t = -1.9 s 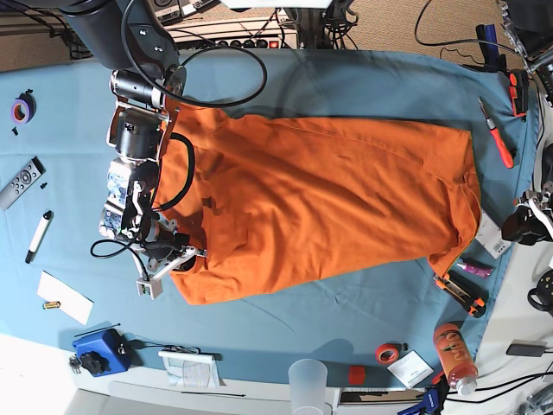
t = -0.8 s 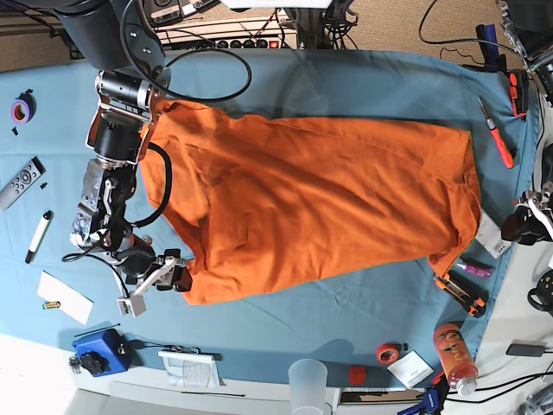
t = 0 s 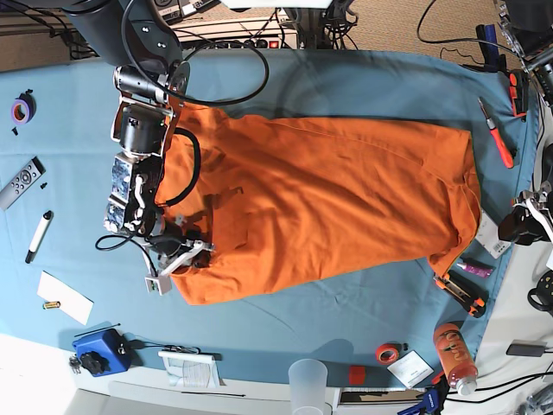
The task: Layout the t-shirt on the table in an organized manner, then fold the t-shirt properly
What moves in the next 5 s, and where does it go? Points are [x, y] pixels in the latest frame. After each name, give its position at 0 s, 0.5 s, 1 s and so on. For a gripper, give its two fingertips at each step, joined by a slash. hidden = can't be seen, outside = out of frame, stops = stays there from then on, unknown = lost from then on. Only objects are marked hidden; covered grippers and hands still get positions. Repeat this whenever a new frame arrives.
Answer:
orange t-shirt: [307, 199] [268, 210] [259, 207] [259, 207] [259, 207] [261, 206] [266, 200] [269, 197] stops
robot's left gripper: [517, 246]/[503, 243] [473, 241]/[460, 238] [410, 263]/[394, 259] [377, 220]/[362, 213] [369, 218]/[368, 218] [385, 190]/[384, 190] [386, 150]/[386, 149] [410, 120]/[409, 120] [431, 155]/[430, 154] [435, 172]/[434, 171] [418, 144]/[417, 143]
robot's right gripper: [210, 253]/[208, 252] [131, 252]/[130, 252] [123, 230]/[121, 230] [128, 230]/[123, 230] stops

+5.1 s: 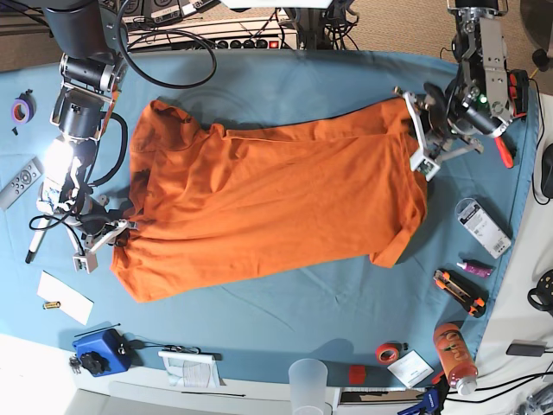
orange t-shirt: [269, 195] [270, 190] [270, 188] [270, 188] [270, 188] [270, 188] [274, 204] [278, 219] stops
robot's left gripper: [411, 135]/[410, 134] [400, 101]/[400, 101] [429, 230]/[409, 222] [421, 252]/[405, 248] [402, 252]/[386, 245] [396, 238]/[380, 233] [393, 266]/[392, 265] [454, 331]/[453, 331] [447, 315]/[428, 310] [450, 323]/[430, 318] [455, 227]/[438, 217]
robot's right gripper: [130, 233]/[126, 232] [132, 234]/[127, 233] [133, 232]/[128, 231] [133, 231]/[128, 231] [133, 231]/[128, 230] [133, 231]/[128, 230] [133, 231]/[128, 231] [129, 230]/[124, 229] [125, 230]/[121, 230] [122, 226]/[117, 226] [117, 230]/[112, 230]

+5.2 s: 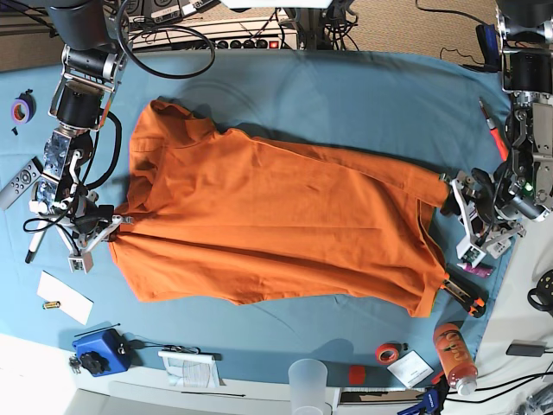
orange t-shirt: [275, 217] [274, 217] [274, 217] [274, 217] [274, 219] [277, 219] [284, 217] [289, 214] [290, 214] [290, 214] [298, 210]
robot's left gripper: [466, 233]/[442, 217] [453, 216]/[430, 198] [449, 216]/[428, 198] [437, 208]/[428, 201] [444, 197]/[443, 196] [447, 189]/[446, 188] [466, 171]/[465, 171] [477, 155]/[460, 150] [473, 164]/[458, 153] [460, 160]/[448, 145] [474, 142]/[473, 141]
robot's right gripper: [117, 228]/[112, 228] [117, 228]/[112, 228] [117, 228]/[112, 228] [117, 228]/[112, 228] [117, 228]/[112, 228] [118, 227]/[113, 227] [108, 228]/[105, 227] [90, 178]/[88, 176] stops

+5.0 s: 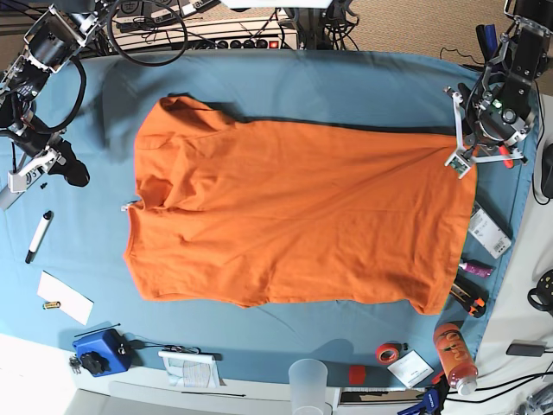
orange t-shirt: [298, 210] [299, 208] [299, 207] [299, 207] [299, 207] [299, 206] [299, 206] [299, 204] [297, 205] [295, 215] [295, 223]
robot's left gripper: [474, 142]/[473, 141] [446, 110]/[444, 108] [441, 109]/[440, 107] [441, 109]/[440, 107] [441, 110]/[439, 109] [441, 110]/[439, 109] [457, 115]/[455, 114] [455, 105]/[453, 104] [465, 116]/[463, 115] [449, 172]/[447, 171] [456, 196]/[454, 195]
robot's right gripper: [91, 178]/[88, 176] [91, 177]/[89, 176] [115, 170]/[111, 167] [148, 142]/[142, 141] [171, 108]/[160, 112] [192, 99]/[183, 101] [181, 111]/[180, 111] [134, 124]/[133, 124] [121, 126]/[120, 126] [122, 158]/[121, 158] [137, 204]/[136, 204]

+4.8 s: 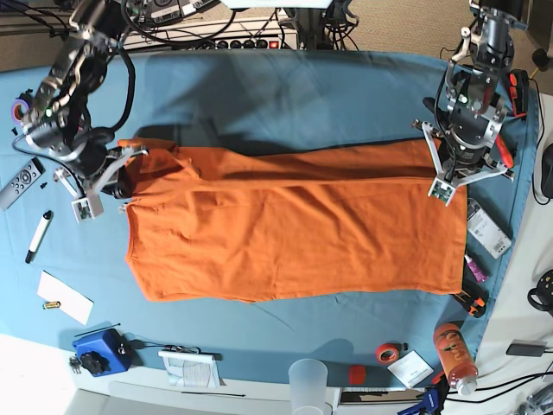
robot's left gripper: [456, 184]/[454, 183] [452, 207]/[450, 206] [474, 215]/[456, 210] [475, 172]/[456, 167] [457, 173]/[436, 170] [469, 175]/[451, 176] [456, 169]/[440, 171] [453, 166]/[439, 168] [453, 166]/[439, 167] [446, 164]/[444, 164] [450, 158]/[448, 158]
robot's right gripper: [132, 186]/[131, 186] [145, 221]/[144, 221] [167, 233]/[155, 235] [122, 249]/[112, 250] [112, 169]/[101, 169] [112, 170]/[101, 170] [112, 169]/[102, 169] [134, 161]/[124, 161] [152, 169]/[142, 169] [147, 172]/[146, 172] [119, 160]/[118, 160]

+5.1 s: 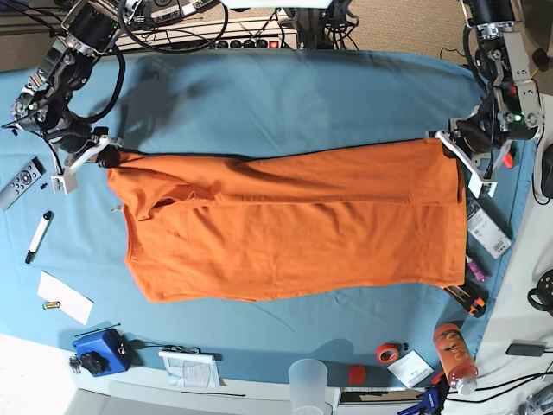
orange t-shirt: [293, 220] [289, 208] [288, 187] [285, 182] [284, 182] [285, 182] [285, 182] [285, 182] [282, 182] [287, 179] [296, 176]
robot's left gripper: [450, 158]/[448, 158] [452, 145]/[450, 145] [454, 121]/[452, 121] [454, 117]/[452, 117] [480, 133]/[463, 128] [497, 173]/[480, 171] stops
robot's right gripper: [119, 156]/[118, 156] [106, 151]/[105, 151] [99, 120]/[98, 120] [93, 117]/[92, 117] [65, 136]/[54, 137] [66, 227]/[55, 228] [116, 262]/[106, 262] [140, 244]/[136, 244] [127, 242]/[126, 243] [134, 223]/[132, 224] [149, 171]/[148, 172]

